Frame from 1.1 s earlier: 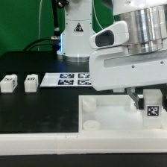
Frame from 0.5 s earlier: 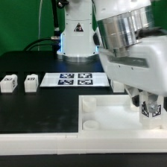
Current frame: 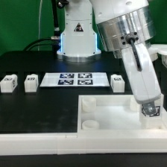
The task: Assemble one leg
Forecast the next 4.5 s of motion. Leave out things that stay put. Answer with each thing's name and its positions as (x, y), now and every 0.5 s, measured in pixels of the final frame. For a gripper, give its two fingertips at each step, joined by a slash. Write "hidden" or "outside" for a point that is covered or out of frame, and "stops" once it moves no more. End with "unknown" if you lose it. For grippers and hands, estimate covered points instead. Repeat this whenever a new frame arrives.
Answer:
white table leg with tags: (151, 111) (152, 111) (153, 111) (153, 111) (151, 111) (151, 111) (152, 109) (152, 108) (144, 109) (146, 109)
white square tabletop: (120, 115) (120, 115) (120, 115) (120, 115) (120, 115) (120, 115) (120, 114) (118, 109) (113, 110) (116, 112)
gripper: (147, 103)/(150, 111) (136, 101)/(162, 106) (131, 101)/(166, 99) (134, 108)/(166, 101) (141, 107)/(156, 104) (144, 105)/(160, 105) (153, 101)/(163, 106) (160, 102)/(160, 109) (161, 101)/(155, 112) (154, 89)/(150, 102)

